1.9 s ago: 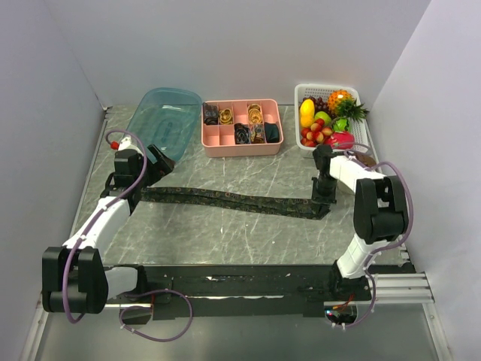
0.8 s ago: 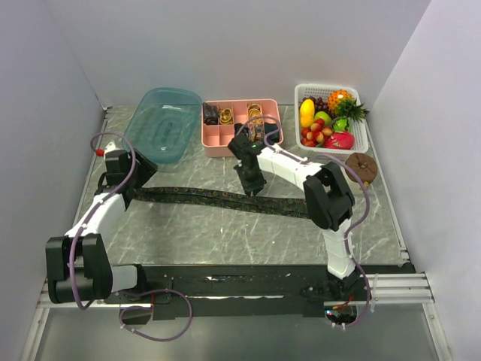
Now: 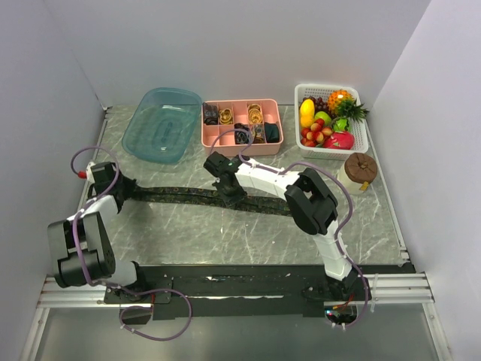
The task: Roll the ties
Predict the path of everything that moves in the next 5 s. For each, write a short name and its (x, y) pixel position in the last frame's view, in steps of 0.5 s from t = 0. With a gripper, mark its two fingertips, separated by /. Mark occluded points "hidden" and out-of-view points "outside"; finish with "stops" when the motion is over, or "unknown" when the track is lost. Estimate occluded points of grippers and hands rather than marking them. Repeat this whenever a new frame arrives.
robot's left gripper: (135, 183)/(135, 183) (133, 196)/(133, 196) (129, 192)/(132, 186) (129, 190)/(138, 175) (130, 189)/(138, 174) (129, 189)/(138, 174) (130, 189)/(138, 174) (130, 189)/(138, 175) (130, 190)/(139, 175) (138, 186)/(143, 178) (147, 188)/(147, 188)
robot's right gripper: (234, 207)/(234, 207) (231, 206)/(231, 206) (217, 200)/(229, 192) (197, 198)/(208, 188) (196, 200)/(204, 191) (199, 194)/(199, 194) (201, 196)/(201, 196) (203, 193)/(203, 193) (203, 198)/(203, 198) (207, 203)/(207, 203) (206, 204)/(206, 204)

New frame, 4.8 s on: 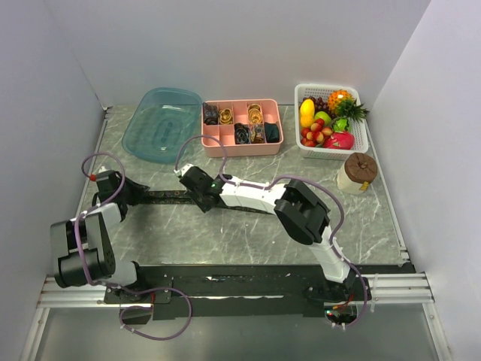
dark patterned necktie: (232, 201) (233, 201) (234, 202) (234, 202) (234, 201) (234, 201) (236, 201) (237, 202) (239, 203) stops
robot's left gripper: (148, 187)/(148, 187) (145, 196)/(145, 196) (145, 197)/(145, 197) (144, 196)/(144, 196) (134, 187)/(143, 174) (142, 186)/(142, 186) (144, 197)/(144, 197) (142, 194)/(146, 187) (132, 197)/(140, 185) (138, 202)/(144, 192) (141, 198)/(143, 195)
robot's right gripper: (206, 204)/(206, 204) (209, 200)/(209, 200) (211, 197)/(211, 197) (215, 205)/(215, 205) (218, 205)/(218, 205) (228, 204)/(228, 204) (228, 204)/(228, 204) (233, 206)/(233, 206) (225, 199)/(225, 199) (214, 194)/(214, 194) (194, 191)/(194, 191)

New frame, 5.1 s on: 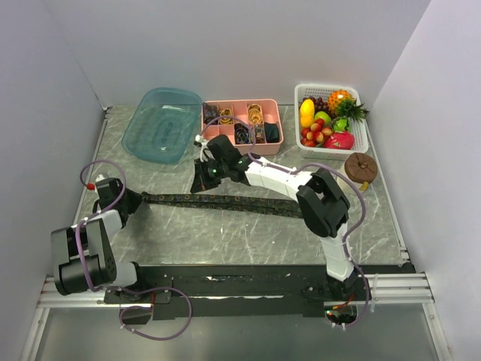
dark patterned necktie: (242, 203) (245, 204) (248, 204) (250, 205) (250, 205) (251, 205) (254, 205) (255, 205) (256, 205) (260, 205) (262, 206)
robot's left gripper: (142, 196)/(143, 196) (141, 193)/(142, 193) (149, 191)/(149, 190) (150, 188)/(151, 187) (150, 187)/(151, 186) (152, 187)/(152, 186) (159, 186)/(160, 185) (163, 185)/(163, 185) (166, 186)/(167, 186) (169, 192)/(169, 192) (175, 196)/(179, 194)
robot's right gripper: (192, 191)/(192, 191) (181, 185)/(181, 185) (169, 187)/(169, 187) (165, 200)/(165, 200) (166, 199)/(166, 199) (171, 200)/(171, 200) (169, 198)/(169, 198) (167, 198)/(167, 198) (168, 198)/(168, 198) (180, 195)/(180, 195) (183, 188)/(183, 188)

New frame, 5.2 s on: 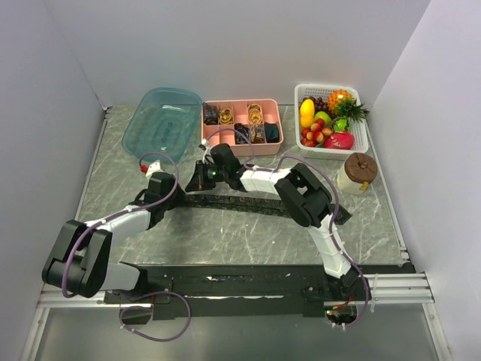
robot's left gripper: (175, 198)/(185, 193) (168, 191)/(185, 182) (155, 197)/(172, 184) (157, 204)/(167, 192) (162, 203)/(169, 194) (162, 202)/(169, 194) (163, 200)/(169, 193) (165, 199)/(170, 193) (167, 197)/(171, 194) (172, 194)/(173, 193) (177, 190)/(179, 190)
robot's right gripper: (186, 190)/(186, 190) (187, 191)/(187, 191) (183, 196)/(183, 196) (176, 190)/(176, 190) (180, 196)/(180, 196) stops

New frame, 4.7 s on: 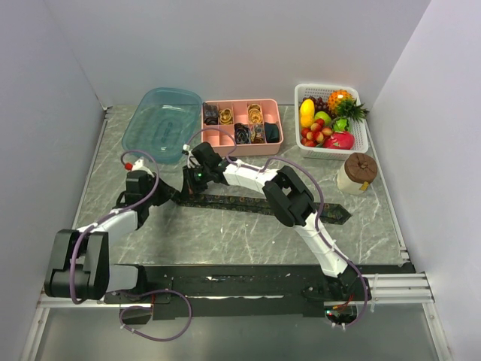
dark patterned necktie: (262, 206) (265, 206) (268, 207) stops
robot's left gripper: (173, 190)/(174, 189) (180, 190)/(181, 189) (184, 190)/(185, 189) (193, 193)/(194, 193) (192, 195)/(204, 193) (197, 195)/(208, 193) (189, 187)/(211, 182) (167, 193)/(185, 183) (176, 200)/(187, 190) (180, 200)/(189, 191) (180, 201)/(189, 192)
robot's right gripper: (181, 198)/(181, 198) (184, 199)/(184, 199) (189, 197)/(189, 197) (203, 190)/(203, 190) (209, 190)/(209, 190) (210, 190)/(210, 190) (210, 191)/(210, 191) (202, 192)/(202, 192) (198, 192)/(198, 192) (198, 195)/(198, 195) (200, 201)/(200, 201)

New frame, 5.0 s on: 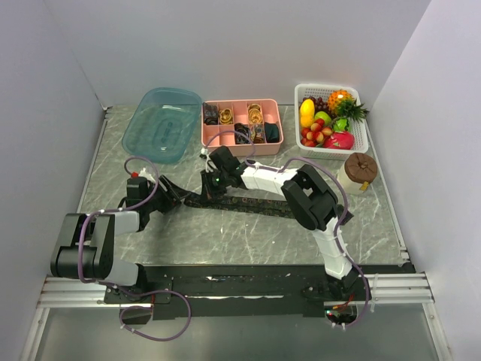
dark patterned necktie: (270, 208) (270, 208) (270, 208) (270, 207) (271, 207) (272, 206) (274, 206) (279, 207) (284, 208) (287, 208) (289, 209)
robot's left gripper: (180, 201)/(189, 193) (181, 202)/(190, 195) (188, 200)/(194, 196) (192, 196)/(193, 195) (193, 192)/(195, 191) (194, 192)/(195, 192) (194, 193)/(196, 192) (200, 193)/(201, 194) (206, 196)/(211, 197) (203, 195)/(219, 198) (210, 196)/(226, 198)
robot's right gripper: (200, 202)/(200, 202) (201, 203)/(201, 203) (201, 203)/(201, 203) (200, 202)/(200, 202) (197, 200)/(197, 200) (200, 199)/(200, 199) (209, 192)/(209, 192) (213, 195)/(213, 195) (218, 193)/(218, 193) (226, 190)/(226, 190) (228, 191)/(228, 191)

